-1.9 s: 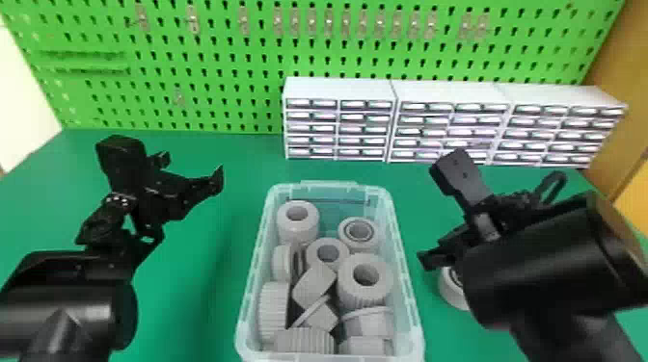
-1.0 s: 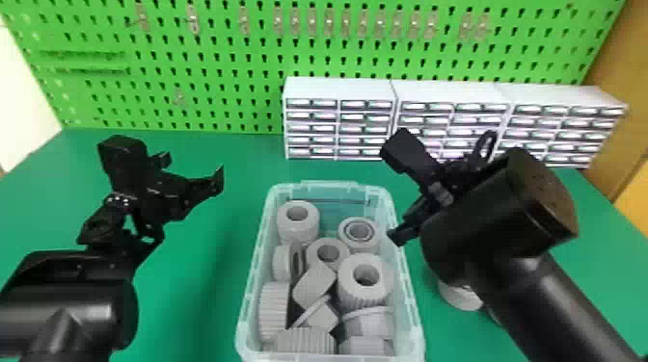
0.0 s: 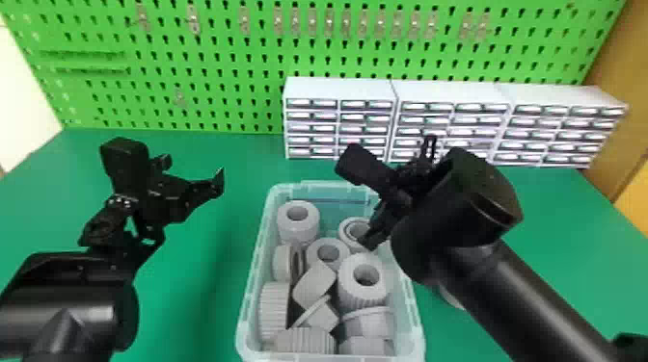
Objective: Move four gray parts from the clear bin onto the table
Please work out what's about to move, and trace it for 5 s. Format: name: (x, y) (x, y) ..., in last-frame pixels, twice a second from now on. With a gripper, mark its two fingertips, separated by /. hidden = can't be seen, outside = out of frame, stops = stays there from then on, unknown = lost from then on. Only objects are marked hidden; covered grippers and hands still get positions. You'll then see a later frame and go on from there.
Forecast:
gray ribbed gear: (362, 280) (362, 280) (362, 280) (362, 280) (362, 279) (360, 276) (358, 272) (369, 248) (383, 218) (398, 189) (452, 193)
robot's right gripper: (360, 239)/(375, 212) (353, 251)/(366, 224) (354, 267)/(366, 240) (357, 272)/(369, 245) (359, 272)/(367, 253) (360, 270)/(364, 259) (358, 259)/(363, 247) (360, 237)/(365, 226) (370, 200)/(377, 190) (406, 175)/(415, 166) (464, 181)/(475, 173)

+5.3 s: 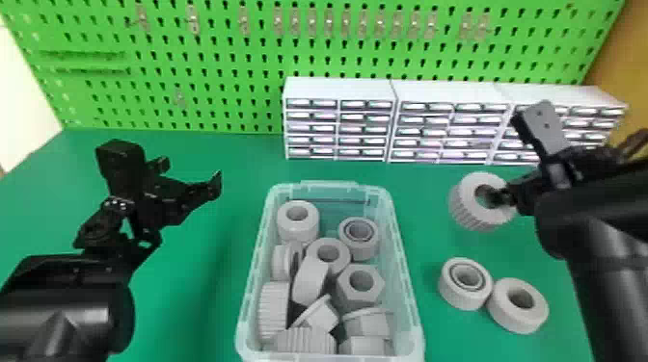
gray ribbed gear: (481, 201) (479, 213) (494, 236) (505, 252) (509, 258) (503, 259) (498, 262) (497, 266) stops
gray bearing: (465, 283) (465, 283) (465, 283) (459, 283) (453, 282) stops
gray smooth ring: (517, 305) (517, 305) (517, 305) (521, 311) (523, 314) stops
robot's right gripper: (492, 192)/(504, 187) (489, 206)/(501, 203) (502, 230)/(514, 228) (519, 247)/(532, 245) (521, 253)/(533, 250) (518, 253)/(531, 251) (511, 259)/(531, 255) (508, 260)/(527, 256) (497, 248)/(527, 240) (469, 202)/(500, 191) (428, 179)/(458, 164)

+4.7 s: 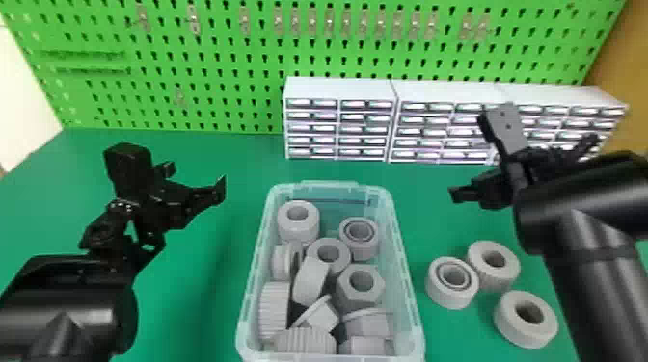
robot's right gripper: (452, 189)/(482, 176) (409, 182)/(438, 165) (362, 205)/(388, 185) (343, 233)/(368, 211) (352, 255)/(376, 232) (348, 268)/(371, 244) (340, 275)/(361, 250) (347, 278)/(366, 253) (346, 282)/(361, 255) (336, 277)/(349, 250) (325, 280)/(339, 253)

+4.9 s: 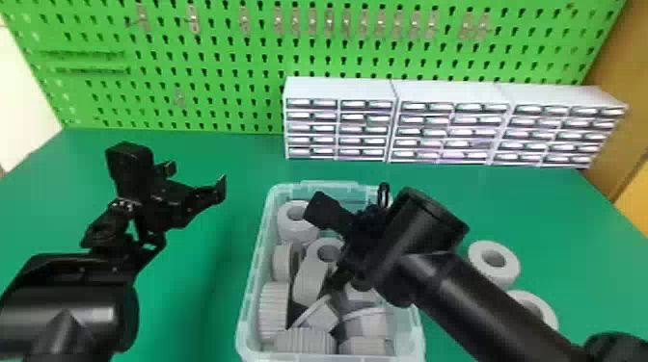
gray hex nut: (311, 281) (304, 277) (300, 278) (300, 277) (302, 275) (320, 242) (317, 269) (316, 275) (316, 282) stops
robot's right gripper: (328, 280)/(342, 252) (315, 268)/(330, 242) (307, 271)/(322, 246) (304, 266)/(311, 255) (310, 260)/(310, 258) (325, 230)/(326, 230) (334, 204)/(334, 204) (332, 206)/(333, 206) (335, 224)/(342, 215) (348, 256)/(364, 239) (362, 269)/(380, 248)

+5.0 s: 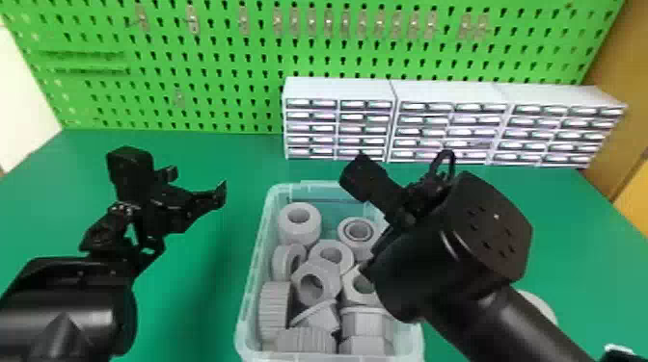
robot's right gripper: (362, 269)/(380, 248) (364, 273)/(380, 251) (363, 274)/(379, 252) (355, 272)/(369, 248) (345, 270)/(359, 245) (343, 259)/(358, 235) (324, 269)/(338, 245) (317, 276)/(330, 252) (307, 279)/(319, 254) (309, 283)/(322, 259) (315, 273)/(319, 266)

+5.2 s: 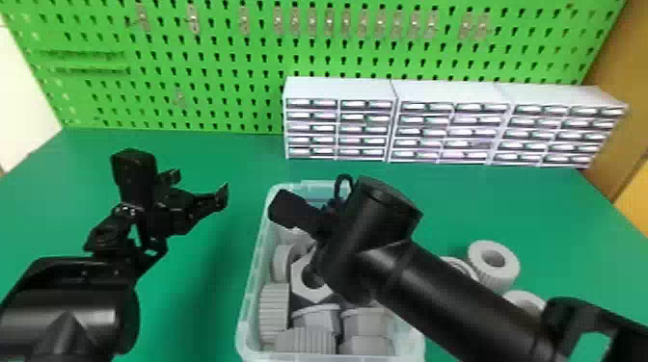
gray hex nut: (315, 277) (331, 249) (372, 223) (427, 221) (454, 249) (454, 292) (463, 307) (472, 323) (475, 329) stops
robot's left gripper: (186, 173)/(230, 185) (184, 176)/(227, 188) (177, 177)/(220, 188) (173, 176)/(217, 187) (174, 174)/(218, 185) (179, 173)/(222, 185) stops
robot's right gripper: (315, 267)/(319, 260) (328, 240)/(332, 234) (375, 209)/(380, 203) (439, 208)/(446, 204) (466, 239)/(473, 235) (462, 286)/(469, 282) (474, 319)/(480, 314) (480, 318)/(487, 312) (477, 320)/(502, 302) (479, 318)/(503, 298) (477, 270)/(503, 251)

